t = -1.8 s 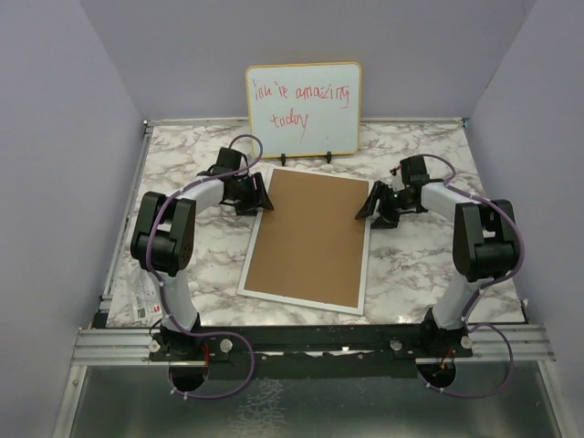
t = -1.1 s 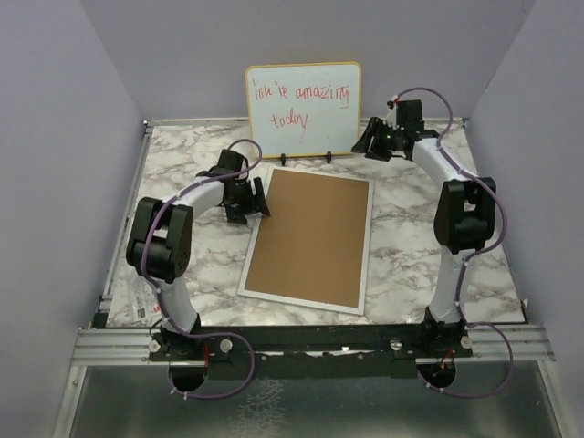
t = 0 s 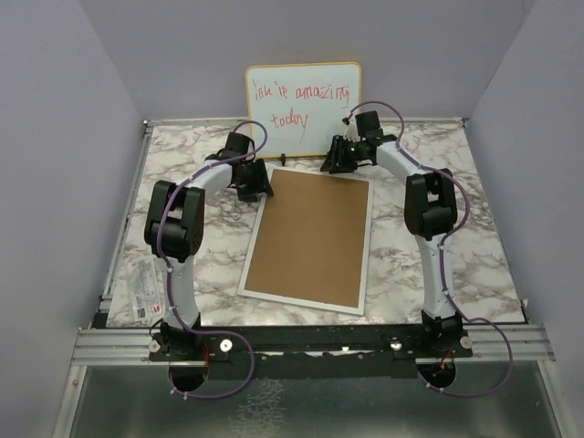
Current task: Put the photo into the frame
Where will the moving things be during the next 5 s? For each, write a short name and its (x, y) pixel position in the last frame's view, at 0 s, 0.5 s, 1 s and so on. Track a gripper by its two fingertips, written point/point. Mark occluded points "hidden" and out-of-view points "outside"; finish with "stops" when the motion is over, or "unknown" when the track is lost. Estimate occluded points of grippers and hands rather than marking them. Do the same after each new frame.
white picture frame with brown backing: (311, 236) (311, 236) (311, 236) (311, 236) (312, 237) (321, 238) (325, 239) (326, 239) (335, 241) stops
robot's left gripper: (258, 199)/(273, 194) (259, 198)/(273, 192) (258, 196)/(277, 188) (247, 218)/(270, 211) (257, 228)/(271, 224) (265, 246)/(279, 244) (259, 238)/(278, 234) (268, 235)/(280, 231) (276, 244)/(279, 242) stops
robot's right gripper: (321, 171)/(328, 173) (320, 180)/(327, 181) (321, 176)/(328, 178) (348, 192)/(368, 199) (350, 221)/(369, 229) (354, 208)/(374, 214) (340, 203)/(349, 206) (289, 255)/(299, 256) (293, 273)/(297, 273) (295, 284)/(299, 284) (293, 282)/(299, 281)

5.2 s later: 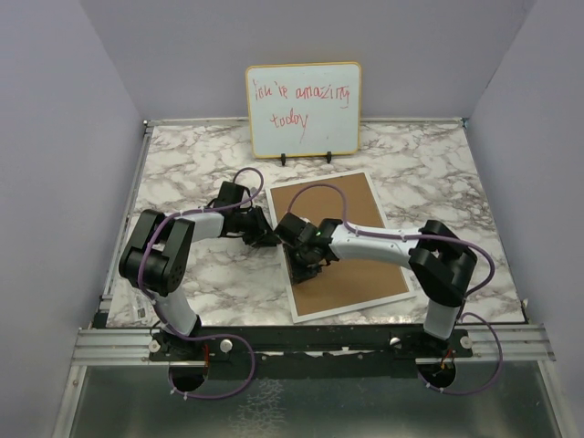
robot's left gripper: (277, 245)/(280, 244) (277, 246)/(280, 244) (277, 246)/(280, 244) (276, 247)/(279, 245) (277, 248)/(280, 246) (278, 248)/(281, 246) (279, 248)/(282, 246) (280, 248)/(283, 246) (280, 247)/(284, 244) (280, 246)/(290, 239) (280, 246)/(291, 239)
robot's right gripper: (293, 281)/(297, 280) (291, 281)/(293, 281) (293, 283)/(293, 283) (294, 283)/(294, 283) (298, 283)/(298, 283) (301, 282)/(301, 282) (308, 280)/(308, 280) (320, 280)/(320, 280) (323, 281)/(323, 281) (314, 290)/(314, 290) (301, 305)/(303, 305)

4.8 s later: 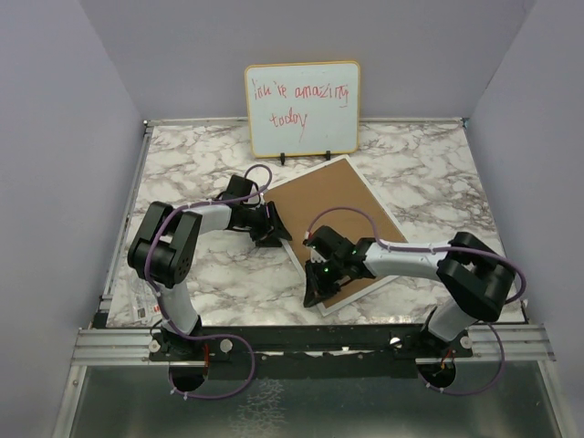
robot's left gripper: (280, 245)/(290, 239) (279, 246)/(293, 237) (278, 245)/(295, 235) (279, 245)/(295, 235) (270, 249)/(286, 242) (286, 263)/(297, 258) (288, 266)/(292, 264) stops
robot's right gripper: (306, 304)/(307, 304) (301, 290)/(307, 289) (309, 290)/(319, 289) (300, 298)/(308, 297) (299, 281)/(301, 281) (300, 283)/(300, 283) (302, 286)/(302, 286) (305, 286)/(305, 286) (308, 286)/(308, 286) (311, 287)/(311, 287) (319, 283)/(319, 283)

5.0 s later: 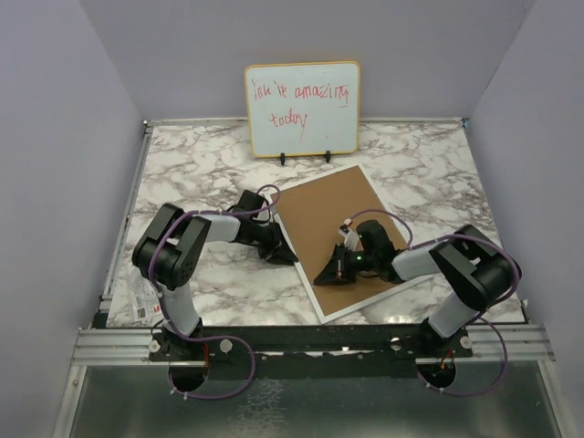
robot's left gripper: (292, 267)/(295, 265) (292, 266)/(295, 264) (274, 246)/(290, 239) (281, 236)/(293, 230) (282, 238)/(287, 235) stops
robot's right gripper: (319, 283)/(319, 283) (325, 273)/(325, 273) (306, 243)/(307, 243) (298, 245)/(299, 245) (297, 250)/(297, 250) (297, 251)/(297, 251) (297, 251)/(297, 251) (296, 252)/(296, 252) (297, 252)/(297, 252) (301, 251)/(301, 251) (307, 246)/(307, 246)

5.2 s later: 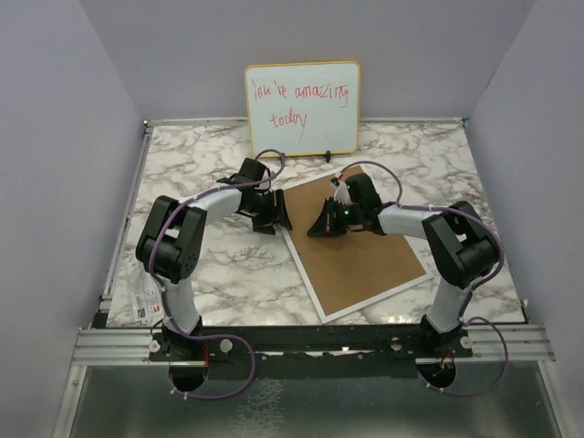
robot's left gripper: (275, 232)/(290, 227) (265, 211)/(285, 206) (269, 211)/(277, 208) (270, 211)/(276, 209) (270, 212)/(276, 210) (270, 212)/(276, 210) (270, 212)/(275, 210) (268, 209)/(278, 206) (268, 170)/(293, 170) (273, 180)/(295, 185) (277, 179)/(296, 184)
robot's right gripper: (309, 234)/(309, 234) (290, 206)/(293, 207) (282, 220)/(282, 220) (284, 225)/(284, 225) (285, 224)/(285, 224) (286, 224)/(286, 224) (288, 225)/(288, 225) (310, 212)/(310, 212) (349, 194)/(358, 199) (399, 238)/(418, 259) (404, 258)/(419, 283)

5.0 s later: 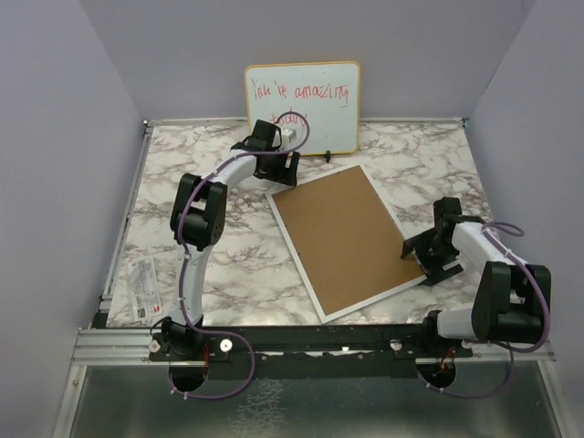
white picture frame with brown backing: (346, 238) (339, 239) (340, 227) (345, 234) stops
robot's left gripper: (277, 179)/(296, 184) (271, 196)/(284, 197) (260, 229)/(273, 229) (264, 266)/(278, 266) (258, 228)/(282, 227) (261, 224)/(274, 221) (270, 223)/(274, 223) stops
robot's right gripper: (404, 258)/(419, 283) (401, 250)/(417, 273) (404, 201)/(421, 219) (403, 189)/(421, 204) (401, 172)/(413, 183) (294, 224)/(297, 226) (274, 234)/(274, 234) (270, 233)/(270, 233) (272, 240)/(272, 240) (274, 241)/(274, 241) (279, 243)/(279, 243)

